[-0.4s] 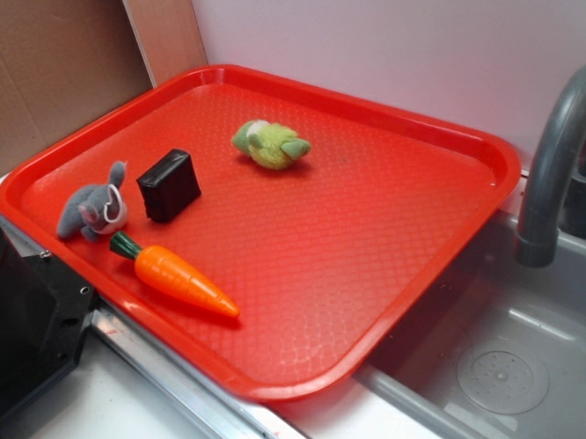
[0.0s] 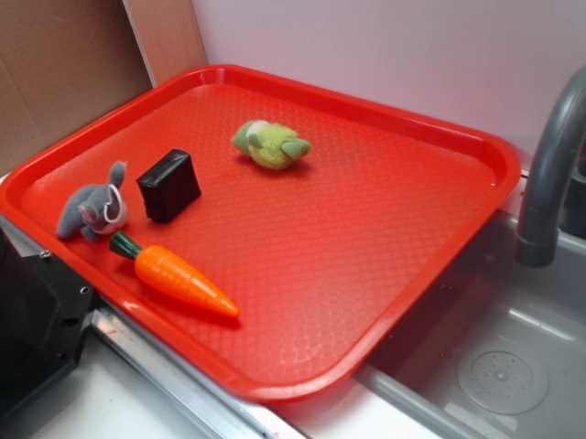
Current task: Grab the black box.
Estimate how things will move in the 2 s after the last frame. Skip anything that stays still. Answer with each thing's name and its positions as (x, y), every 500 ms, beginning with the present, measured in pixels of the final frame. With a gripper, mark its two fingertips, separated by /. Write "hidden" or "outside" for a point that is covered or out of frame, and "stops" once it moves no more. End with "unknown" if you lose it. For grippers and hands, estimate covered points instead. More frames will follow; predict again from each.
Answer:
robot's right gripper: outside/(32, 0) (78, 56)/(125, 80) (152, 139)/(194, 163) (169, 189)/(211, 215) (173, 151)/(202, 168)

